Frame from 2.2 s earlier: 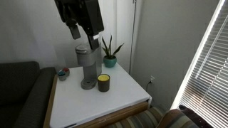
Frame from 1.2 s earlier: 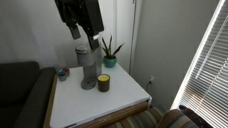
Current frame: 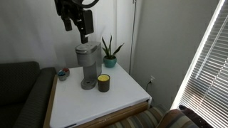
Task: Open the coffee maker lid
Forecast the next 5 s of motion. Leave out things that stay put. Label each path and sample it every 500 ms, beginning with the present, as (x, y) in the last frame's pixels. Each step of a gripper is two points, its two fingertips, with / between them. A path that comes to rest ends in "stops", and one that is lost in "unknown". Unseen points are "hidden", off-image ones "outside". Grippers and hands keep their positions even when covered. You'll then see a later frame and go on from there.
gripper: (85, 42)/(70, 31) (78, 47)/(66, 35) (69, 66)/(66, 51) (68, 66)/(65, 51) (73, 62)/(70, 48) (81, 66)/(78, 53) (84, 63)/(82, 57) (82, 57)/(82, 57) (83, 56)/(83, 56) stops

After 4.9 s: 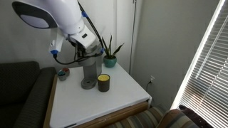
grey coffee maker lid: (86, 49) (87, 48) (87, 48) (87, 48) (87, 48) (87, 48) (87, 47) (87, 44) (86, 42) (86, 40) (86, 39)
gripper: (84, 55)/(84, 54) (86, 51)/(86, 51) (87, 45)/(87, 45) (89, 48)/(89, 48) (85, 50)/(85, 50) (83, 48)/(83, 48) (83, 46)/(83, 46) (84, 42)/(84, 41) (84, 38)/(84, 38) (83, 34)/(83, 34) (83, 30)/(83, 30)

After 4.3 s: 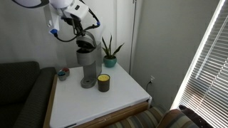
gripper: (84, 35)/(84, 35) (83, 31)/(83, 31) (84, 30)/(84, 29) (85, 29)/(85, 29) (86, 28)/(86, 28) (86, 28)/(86, 28) (86, 28)/(86, 28) (85, 31)/(85, 31) (84, 31)/(83, 31) (78, 25)/(78, 25) (72, 25)/(71, 23)

